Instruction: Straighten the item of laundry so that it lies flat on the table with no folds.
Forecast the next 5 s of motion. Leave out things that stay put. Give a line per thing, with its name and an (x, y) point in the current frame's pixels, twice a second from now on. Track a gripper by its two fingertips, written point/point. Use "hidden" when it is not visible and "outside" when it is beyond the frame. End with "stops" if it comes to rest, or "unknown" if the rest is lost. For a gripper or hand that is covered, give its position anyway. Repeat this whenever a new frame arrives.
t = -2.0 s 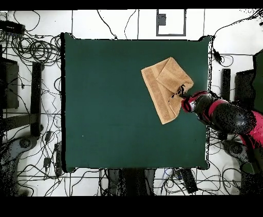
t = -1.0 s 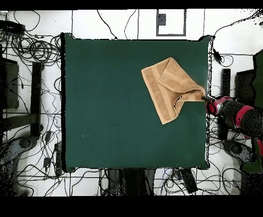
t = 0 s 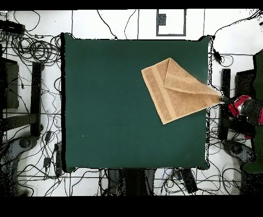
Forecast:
gripper: (223, 99)/(223, 99) (226, 99)/(226, 99) (225, 99)/(225, 99) (223, 101)/(228, 97) (226, 102)/(232, 97) (234, 96)/(241, 91) (229, 84)/(238, 77) (221, 80)/(230, 74) (218, 81)/(227, 75) (217, 81)/(227, 76) (211, 79)/(220, 75)

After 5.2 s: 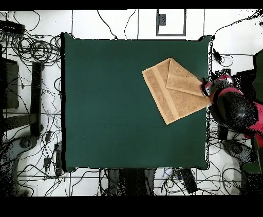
gripper: (216, 80)/(225, 76) (207, 79)/(216, 74) (198, 76)/(208, 73) (193, 76)/(202, 72) (189, 80)/(198, 77) (185, 86)/(194, 83) (176, 84)/(185, 82) (178, 81)/(178, 81) (174, 80)/(174, 80) (167, 90)/(167, 90) (161, 98)/(161, 98)

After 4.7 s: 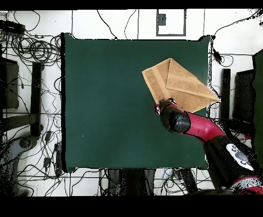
tan towel: (176, 90) (176, 90) (176, 91) (176, 91) (176, 91) (176, 91) (176, 91) (175, 91) (172, 91) (162, 92) (147, 94)
gripper: (162, 101)/(162, 101) (166, 106)/(166, 106) (167, 106)/(167, 106) (167, 106)/(167, 106) (167, 106)/(167, 106) (167, 107)/(167, 107) (166, 107)/(166, 107) (165, 106)/(165, 106) (159, 103)/(159, 103) (146, 101)/(146, 101) (128, 98)/(128, 98)

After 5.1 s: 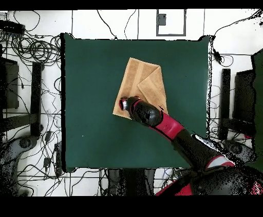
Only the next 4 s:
gripper: (125, 98)/(125, 98) (101, 97)/(101, 97) (94, 104)/(94, 104) (132, 116)/(132, 116) (171, 119)/(171, 119) (214, 120)/(214, 120) (235, 124)/(235, 124) (241, 121)/(241, 121) (241, 116)/(241, 116)

